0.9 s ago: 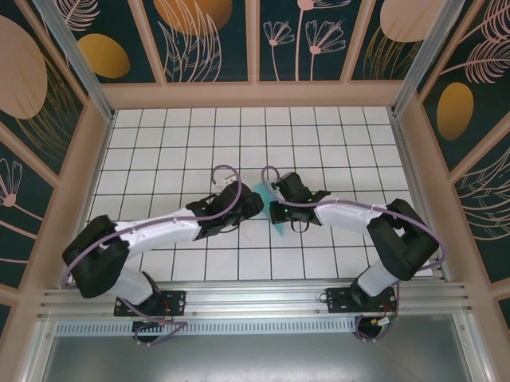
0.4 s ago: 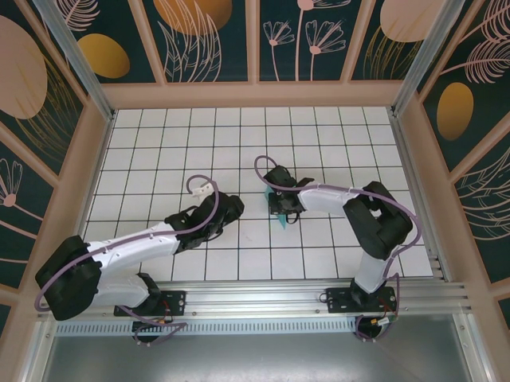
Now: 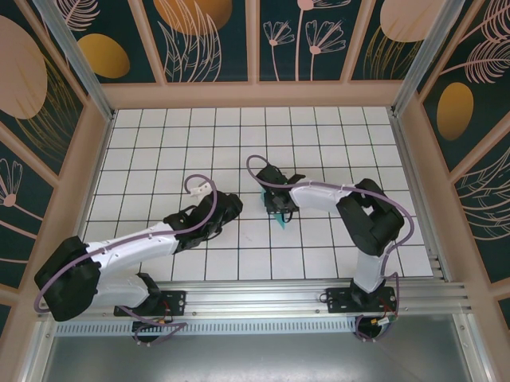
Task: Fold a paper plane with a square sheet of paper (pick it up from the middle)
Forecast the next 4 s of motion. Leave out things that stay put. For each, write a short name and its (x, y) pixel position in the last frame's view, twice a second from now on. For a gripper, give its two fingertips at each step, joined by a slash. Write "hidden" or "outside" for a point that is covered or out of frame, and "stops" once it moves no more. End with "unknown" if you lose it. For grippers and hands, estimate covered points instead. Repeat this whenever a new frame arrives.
robot's left gripper: (225, 208)/(237, 201) (228, 209)/(240, 202) (225, 206)/(237, 199) (218, 204)/(230, 197) (206, 200)/(223, 191) (153, 193)/(180, 178) (127, 201)/(155, 189) (134, 180)/(163, 174) (128, 178)/(157, 170)
robot's right gripper: (276, 206)/(281, 206) (273, 207)/(280, 206) (270, 201)/(283, 199) (277, 177)/(296, 176) (294, 171)/(318, 173) (347, 180)/(373, 187) (347, 182)/(372, 186) (344, 172)/(370, 176) (344, 172)/(370, 176)

